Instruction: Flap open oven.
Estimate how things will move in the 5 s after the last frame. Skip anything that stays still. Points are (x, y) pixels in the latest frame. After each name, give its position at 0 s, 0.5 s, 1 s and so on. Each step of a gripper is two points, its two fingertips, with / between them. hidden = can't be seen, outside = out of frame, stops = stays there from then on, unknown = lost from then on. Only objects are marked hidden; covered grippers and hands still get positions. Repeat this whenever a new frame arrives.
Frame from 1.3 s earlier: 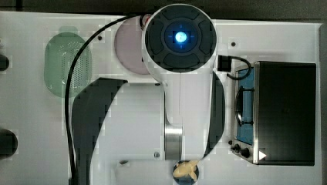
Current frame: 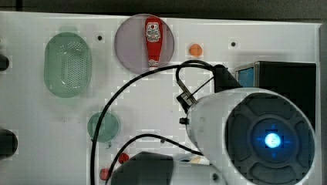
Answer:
blue oven door with black handle: (245, 106) (245, 106) (245, 106) (245, 106) (245, 106) (245, 106) (243, 106) (231, 106) (219, 104) stops
robot gripper: (225, 105)/(225, 128) (264, 114)/(264, 136) (286, 113)/(286, 133) (279, 105)/(279, 122) (260, 103)/(261, 114) (248, 103)/(247, 109) (239, 104)/(233, 105) (222, 104)/(218, 105) (205, 105)/(203, 106) (200, 106)/(198, 108) (192, 99)/(189, 103)

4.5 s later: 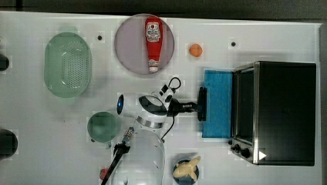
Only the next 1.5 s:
robot gripper: (200, 106)/(198, 108) (193, 99)/(189, 104) (186, 93)/(182, 101) (186, 95)/(186, 112)

